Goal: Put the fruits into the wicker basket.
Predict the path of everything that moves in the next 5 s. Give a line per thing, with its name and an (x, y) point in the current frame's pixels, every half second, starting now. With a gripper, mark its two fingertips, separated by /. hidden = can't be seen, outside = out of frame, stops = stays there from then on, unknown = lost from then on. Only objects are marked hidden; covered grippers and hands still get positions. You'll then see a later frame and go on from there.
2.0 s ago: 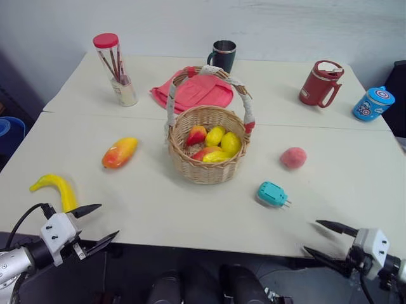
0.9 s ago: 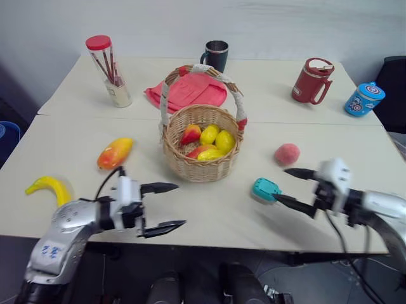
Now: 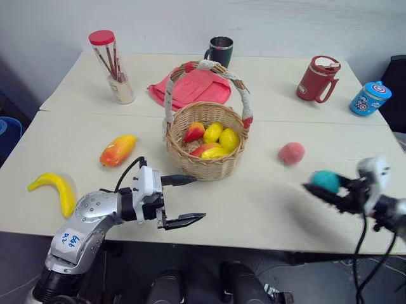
teal plug adapter: (327, 182) (355, 165) (352, 165) (347, 167) (347, 167) (350, 169) (353, 170) (348, 163) (347, 163) (350, 166) (352, 170)
yellow banana: (58, 188) (50, 194) (50, 194) (46, 196) (44, 197) (55, 181) (70, 161) (192, 130) (194, 132) (190, 130) (195, 130)
orange-yellow mango: (119, 150) (110, 155) (109, 155) (106, 155) (105, 156) (107, 155) (110, 153) (106, 154) (104, 155) (107, 152) (113, 150)
pink peach: (292, 153) (284, 151) (284, 152) (281, 153) (280, 153) (282, 154) (285, 155) (280, 151) (278, 150) (280, 151) (284, 155)
wicker basket: (207, 130) (198, 132) (197, 132) (195, 133) (194, 133) (196, 133) (199, 132) (194, 130) (192, 130) (197, 130) (202, 131)
left gripper: (197, 179)/(206, 214) (199, 170)/(208, 205) (86, 181)/(114, 200) (6, 208)/(42, 207) (18, 209)/(48, 198) (43, 194)/(67, 190) (61, 179)/(78, 184) (178, 143)/(188, 153) (169, 124)/(182, 143) (9, 187)/(38, 193) (26, 194)/(42, 202)
right gripper: (320, 172)/(302, 184) (348, 157)/(335, 162) (304, 140)/(294, 165) (250, 150)/(244, 189) (231, 153)/(226, 194) (239, 149)/(231, 188) (252, 144)/(242, 180) (278, 147)/(264, 181) (273, 142)/(256, 175) (241, 134)/(228, 172) (243, 128)/(227, 168)

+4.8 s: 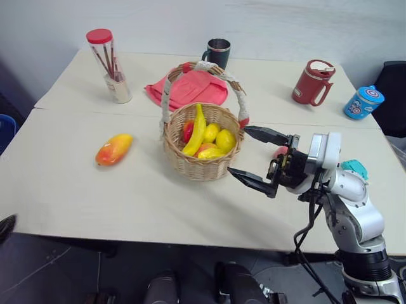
teal plug adapter: (353, 171) (350, 167) (352, 167) hidden (348, 165) hidden hidden hidden hidden (341, 159) (337, 156)
yellow banana: (197, 130) (192, 130) (194, 130) (197, 130) (190, 130) (183, 131) (181, 130) (180, 129) (179, 130) (180, 130) (175, 129)
orange-yellow mango: (114, 149) (111, 151) (122, 141) (166, 128) (198, 131) (197, 133) (194, 133) (193, 132) (193, 132) (193, 132) (189, 133)
pink peach: (285, 156) (282, 154) (284, 154) (287, 154) (282, 151) (276, 149) (275, 148) (274, 155) (231, 153) (178, 148) (174, 148)
wicker basket: (204, 131) (200, 131) (202, 131) (204, 130) (198, 131) (191, 131) (188, 131) (187, 130) (186, 130) (187, 130) (181, 130)
left gripper: (0, 208)/(16, 215) (65, 172)/(82, 181) (113, 140)/(133, 155) (151, 122)/(173, 144) (153, 134)/(166, 162) (142, 153)/(148, 187) (145, 162)/(152, 197) (145, 162)/(154, 197) (135, 157)/(148, 188) (122, 151)/(141, 179) (127, 152)/(145, 180)
right gripper: (242, 128)/(226, 168) (244, 129)/(229, 167) (255, 132)/(241, 168) (278, 137)/(261, 168) (341, 181)/(316, 202) (332, 162)/(308, 178) (279, 131)/(263, 143) (266, 138)/(259, 147) (223, 123)/(215, 142) (172, 102)/(159, 135) (208, 107)/(199, 134)

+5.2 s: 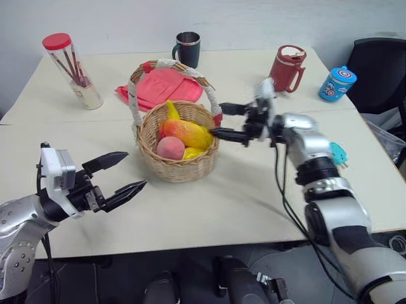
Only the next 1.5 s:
teal plug adapter: (334, 154) (345, 160) stops
yellow banana: (172, 129) (200, 130) (251, 123) (292, 118)
orange-yellow mango: (187, 133) (210, 136) (259, 134) (298, 132)
pink peach: (171, 149) (191, 147) (239, 127) (278, 111)
wicker basket: (178, 130) (204, 132) (253, 127) (292, 123)
left gripper: (129, 153)/(147, 181) (135, 153)/(154, 181) (147, 151)/(161, 177) (152, 160)/(161, 187)
right gripper: (218, 106)/(208, 130) (229, 120)/(226, 126) (289, 124)/(272, 130) (339, 125)/(310, 140)

